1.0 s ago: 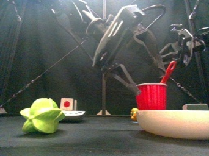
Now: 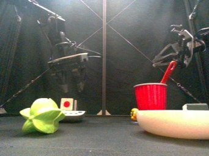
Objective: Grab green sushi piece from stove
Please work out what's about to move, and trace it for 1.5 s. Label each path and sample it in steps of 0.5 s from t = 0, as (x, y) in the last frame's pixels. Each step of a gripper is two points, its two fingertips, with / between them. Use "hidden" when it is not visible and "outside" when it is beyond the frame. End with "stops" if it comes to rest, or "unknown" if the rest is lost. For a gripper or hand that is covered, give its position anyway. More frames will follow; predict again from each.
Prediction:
left gripper: (65, 92)/(81, 91) (63, 100)/(80, 98) (64, 104)/(78, 102) (65, 107)/(76, 106)

